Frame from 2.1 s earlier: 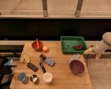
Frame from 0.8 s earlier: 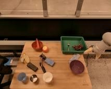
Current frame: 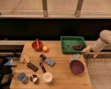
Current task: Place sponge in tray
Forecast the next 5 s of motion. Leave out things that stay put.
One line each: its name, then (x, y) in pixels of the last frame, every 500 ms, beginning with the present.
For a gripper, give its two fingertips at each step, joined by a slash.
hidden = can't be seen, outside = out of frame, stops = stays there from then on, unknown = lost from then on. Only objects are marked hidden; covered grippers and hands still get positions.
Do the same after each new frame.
robot's right gripper: (84, 52)/(95, 56) (74, 49)/(85, 52) (61, 55)/(72, 53) (51, 65)/(60, 58) (50, 65)/(59, 59) (47, 65)/(56, 59) (44, 65)/(52, 58) (43, 66)/(51, 59) (45, 64)/(54, 58) (46, 64)/(55, 58) (47, 65)/(53, 60)

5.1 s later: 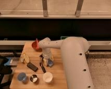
blue sponge: (50, 63) (49, 62) (49, 56) (49, 49) (53, 44) (56, 41) (60, 42) (66, 42) (67, 43) (68, 44) (68, 44)
robot's right gripper: (47, 65)/(53, 61) (49, 63)/(50, 63) (47, 58)/(48, 58) (49, 48)/(50, 47) (56, 42)/(57, 42) (56, 42)/(56, 42) (61, 41)/(61, 41) (67, 44)/(68, 44) (68, 43)/(69, 43) (69, 43)/(72, 44) (67, 43)/(75, 45)

